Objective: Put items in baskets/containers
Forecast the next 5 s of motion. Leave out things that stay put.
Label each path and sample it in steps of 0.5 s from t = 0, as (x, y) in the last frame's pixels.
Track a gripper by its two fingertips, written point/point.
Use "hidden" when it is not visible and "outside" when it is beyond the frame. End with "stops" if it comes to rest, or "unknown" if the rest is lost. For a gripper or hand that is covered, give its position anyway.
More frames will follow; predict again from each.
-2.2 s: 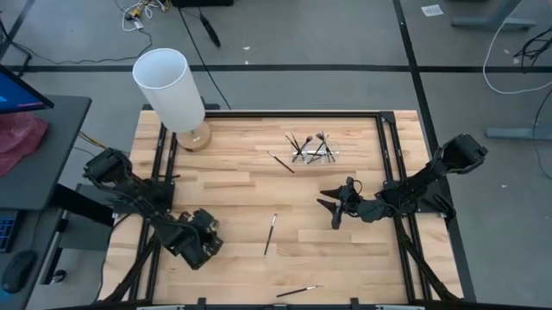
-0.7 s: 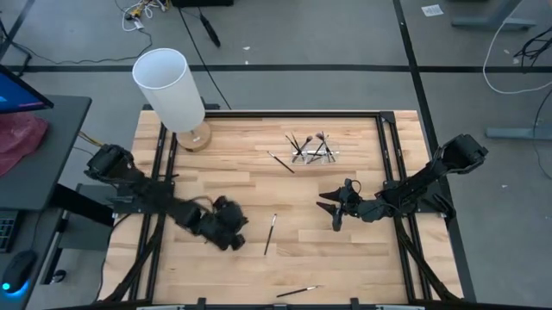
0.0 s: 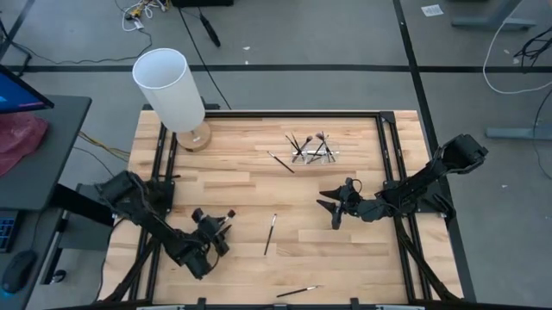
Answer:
large fluffy makeup brush: (217, 227) (220, 230) (224, 226) (227, 223) (231, 211) (233, 204) (234, 206) (237, 209) (241, 209) (246, 210) (247, 210)
robot's left gripper: (226, 218)/(231, 225) (228, 222)/(229, 223) (235, 222)/(235, 223) (251, 217)/(251, 218) (239, 213)/(239, 224) (243, 210)/(242, 218) (241, 203)/(240, 213) (243, 213)/(243, 214) (262, 211)/(262, 211) (253, 207)/(252, 216) (252, 209)/(252, 214)

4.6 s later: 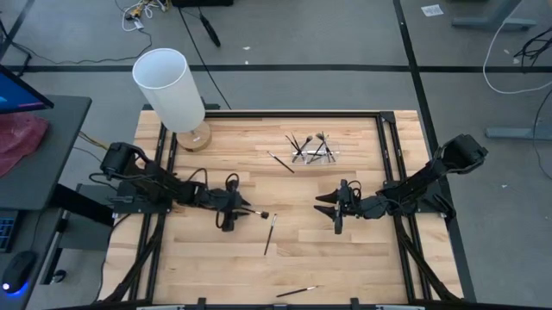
large fluffy makeup brush: (246, 210) (247, 210) (249, 210) (251, 212) (259, 210) (269, 207) (279, 204) (289, 200) (312, 193) (331, 155) (322, 152)
robot's left gripper: (251, 205)/(250, 214) (253, 210)/(253, 214) (254, 214)/(254, 214) (258, 214)/(258, 215) (267, 212)/(267, 212) (283, 202)/(283, 203) (291, 199)/(291, 200) (292, 199)/(292, 200) (293, 197)/(293, 204) (295, 191)/(295, 202) (295, 192)/(296, 202)
robot's right gripper: (314, 207)/(315, 199) (314, 207)/(315, 199) (314, 207)/(315, 199) (314, 206)/(315, 198) (314, 209)/(315, 201) (296, 213)/(298, 204) (292, 202)/(295, 193) (290, 204)/(292, 196) (305, 190)/(306, 190) (329, 153)/(329, 153) (318, 142)/(319, 142)

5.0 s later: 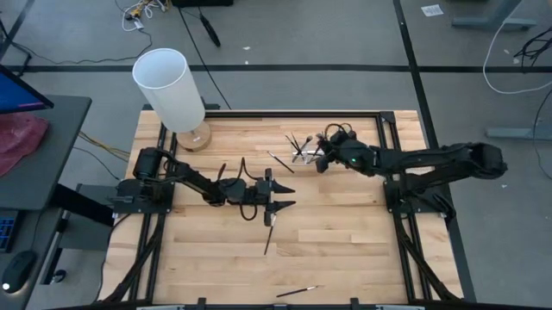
long thin makeup brush: (270, 234) (270, 234) (270, 234) (270, 234) (270, 234) (270, 234) (265, 230) (259, 226) (252, 222) (243, 220) (241, 218)
robot's left gripper: (295, 192)/(296, 202) (295, 192)/(295, 203) (295, 193)/(295, 203) (294, 197)/(295, 207) (274, 210)/(276, 220) (271, 212)/(275, 221) (269, 213)/(273, 221) (255, 203)/(259, 211) (243, 204)/(250, 211) (243, 206)/(249, 212) (246, 211)/(247, 212)
robot's right gripper: (318, 142)/(319, 142) (310, 148)/(311, 146) (316, 144)/(324, 137) (315, 198)/(317, 189) (311, 234)/(311, 226) stops

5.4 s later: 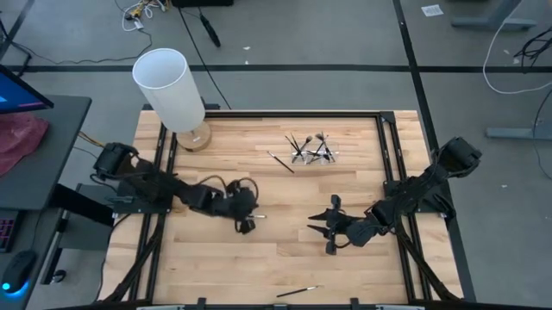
long thin makeup brush: (245, 215) (248, 216) (248, 217) (251, 218) (259, 212) (277, 207) (285, 205) (307, 191) (330, 166) (338, 149) (334, 148)
robot's left gripper: (257, 207)/(257, 207) (260, 213)/(260, 219) (248, 214)/(247, 222) (252, 220)/(252, 221) (261, 212)/(261, 213) (282, 206)/(282, 207) (288, 205)/(288, 206) (288, 203)/(288, 207) stops
robot's right gripper: (308, 225)/(308, 219) (304, 226)/(306, 220) (304, 226)/(305, 219) (302, 227)/(303, 221) (302, 227)/(303, 220) (294, 211)/(297, 204) (290, 205)/(292, 198) (299, 198)/(299, 197) (341, 149)/(342, 149) (334, 144)/(334, 143) (331, 143)/(334, 141)

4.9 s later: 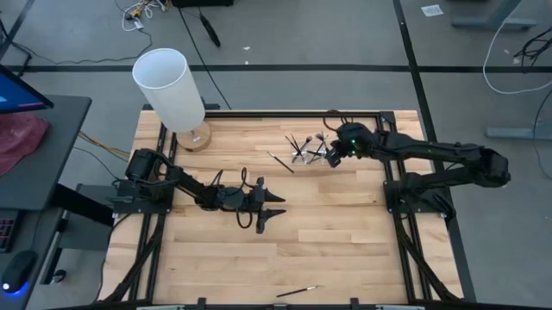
small thin makeup brush: (281, 162) (281, 162) (281, 162) (281, 162) (281, 162) (281, 162) (283, 162) (287, 176) (294, 194) (297, 208) (300, 214)
robot's left gripper: (286, 201)/(286, 211) (285, 201)/(285, 211) (285, 201)/(285, 211) (273, 178)/(278, 186) (269, 158)/(274, 165) (270, 152)/(274, 162) (278, 157)/(280, 167) (279, 184)/(278, 189) (282, 201)/(282, 202) (292, 208)/(292, 209) (295, 205)/(295, 205)
robot's right gripper: (331, 144)/(333, 143) (332, 138)/(341, 132) (321, 166)/(325, 158) (319, 218)/(320, 211) (310, 220)/(311, 215) (310, 219)/(311, 214) (309, 216)/(310, 211) (308, 216)/(310, 211) (307, 212)/(309, 206) (305, 208)/(307, 198) (305, 209)/(306, 203)

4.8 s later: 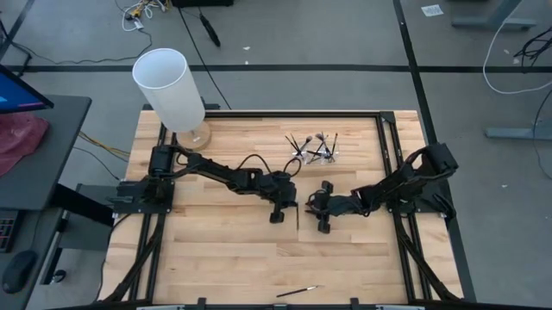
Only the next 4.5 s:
small thin makeup brush: (298, 214) (303, 214) (308, 213) (313, 213) hidden hidden (326, 206) (319, 202) (325, 209) (341, 223)
robot's left gripper: (296, 206)/(296, 207) (289, 202)/(289, 202) (288, 205)/(288, 205) (288, 205)/(288, 205) (288, 205)/(288, 205) (288, 205)/(288, 205) (288, 205)/(288, 206) (308, 202)/(307, 209) (323, 209)/(321, 219) (313, 215)/(313, 216)
robot's right gripper: (305, 211)/(306, 205) (305, 210)/(308, 204) (309, 202)/(312, 199) (315, 192)/(316, 190) (311, 205)/(312, 203) (312, 201)/(315, 197) (319, 200)/(319, 200) (307, 196)/(307, 196) (311, 204)/(311, 204) (325, 209)/(325, 209)

